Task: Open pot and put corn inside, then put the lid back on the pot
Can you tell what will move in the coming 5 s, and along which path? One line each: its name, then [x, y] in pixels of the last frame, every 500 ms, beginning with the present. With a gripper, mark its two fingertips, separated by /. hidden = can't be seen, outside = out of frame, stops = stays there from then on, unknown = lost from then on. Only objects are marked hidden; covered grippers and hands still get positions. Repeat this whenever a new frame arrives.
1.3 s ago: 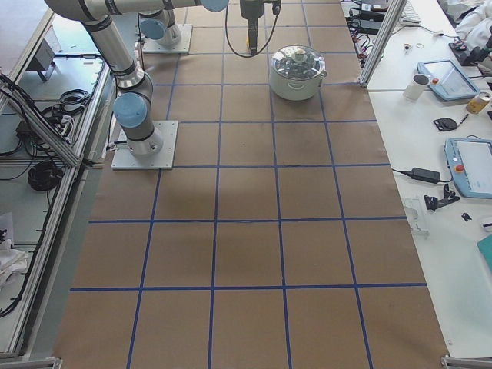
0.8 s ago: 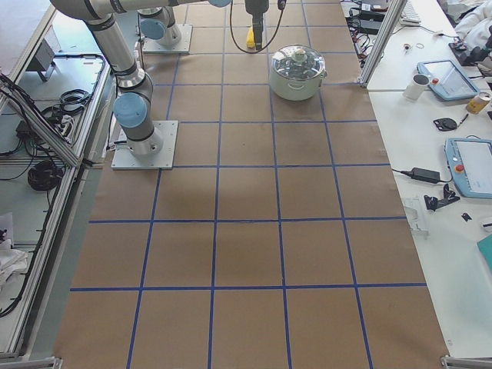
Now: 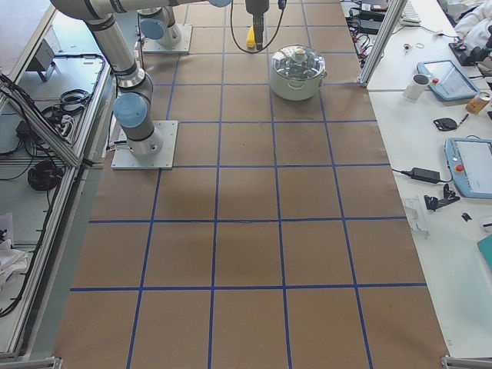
robot's left gripper: outside outside outside outside outside/[266, 2] [250, 11]/[266, 13] [248, 19]/[264, 21] [246, 27]/[262, 29] [244, 33]/[259, 35] [244, 34]/[259, 36] [245, 38]/[260, 40]
robot's right gripper: [261, 38]/[261, 52] [261, 38]/[261, 52] [261, 39]/[261, 53] [261, 39]/[262, 53] [274, 41]/[275, 55] [302, 44]/[302, 58] [303, 48]/[303, 61] [301, 51]/[302, 62] [301, 54]/[302, 63] [301, 56]/[301, 63] [302, 50]/[303, 57]

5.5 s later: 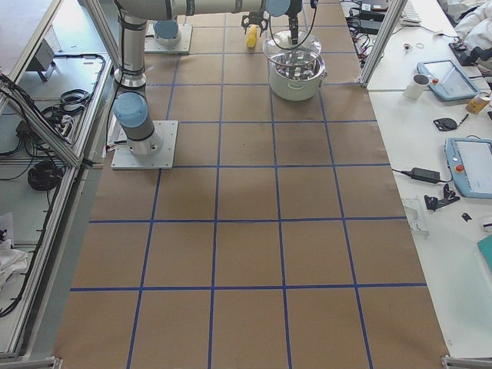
glass pot lid: [292, 48] [271, 51] [264, 54] [262, 56] [263, 56] [263, 56] [263, 55] stops
yellow corn cob: [251, 37] [252, 36] [254, 28] [259, 23] [270, 26] [281, 29] [290, 33] [295, 39] [298, 47] [301, 55] [303, 60]
robot's left gripper: [245, 39]/[259, 41] [248, 41]/[255, 42] [249, 38]/[254, 38] [253, 23]/[258, 23] [267, 19]/[272, 18] [277, 27]/[283, 26] [285, 36]/[291, 35] [290, 43]/[297, 42] [298, 51]/[304, 49] [299, 61]/[306, 60] [299, 63]/[305, 61]
robot's right gripper: [294, 39]/[295, 46] [273, 41]/[273, 49] [266, 45]/[266, 53] [266, 46]/[266, 53] [266, 46]/[267, 53] [267, 45]/[267, 53] [266, 45]/[267, 52] [265, 45]/[265, 52] stops

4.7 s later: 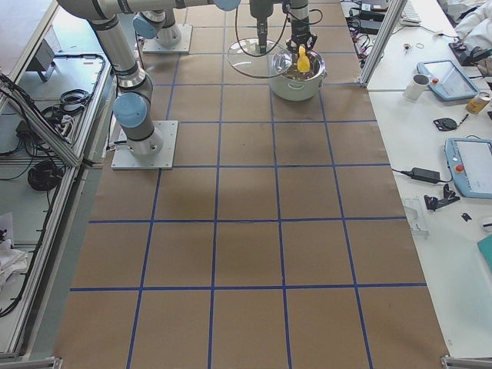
glass pot lid: [260, 58] [260, 58] [260, 58] [261, 57] [262, 57] [263, 56] [274, 55] [287, 55] [298, 53] [298, 59] [298, 60]
yellow corn cob: [303, 59] [303, 61] [302, 63] [301, 65] [299, 68] stops
robot's left gripper: [299, 62]/[305, 61] [299, 63]/[305, 62] [298, 65]/[304, 64] [295, 67]/[305, 64] [293, 66]/[308, 62] [295, 55]/[309, 53] [290, 34]/[303, 35] outside/[293, 0] outside outside outside
robot's right gripper: [264, 47]/[264, 55] [263, 48]/[263, 55] [263, 47]/[263, 55] [264, 47]/[264, 54] [264, 47]/[264, 54] [266, 46]/[266, 53] [273, 46]/[273, 54] [291, 45]/[290, 53] [301, 45]/[300, 53] [302, 51]/[302, 58] [302, 53]/[301, 60]

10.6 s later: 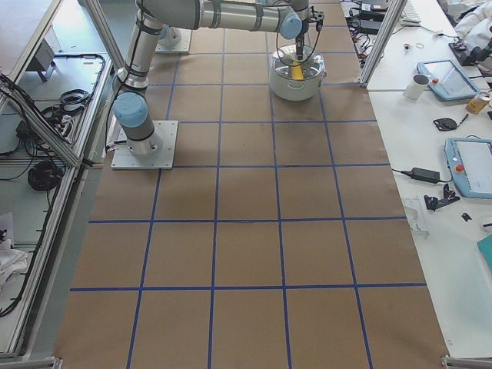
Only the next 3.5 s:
robot's right gripper: [301, 55]/[300, 62] [301, 55]/[301, 62] [301, 56]/[301, 63] [301, 56]/[301, 63] [301, 56]/[301, 63] [295, 44]/[295, 57] [277, 42]/[276, 54] [253, 44]/[252, 57]

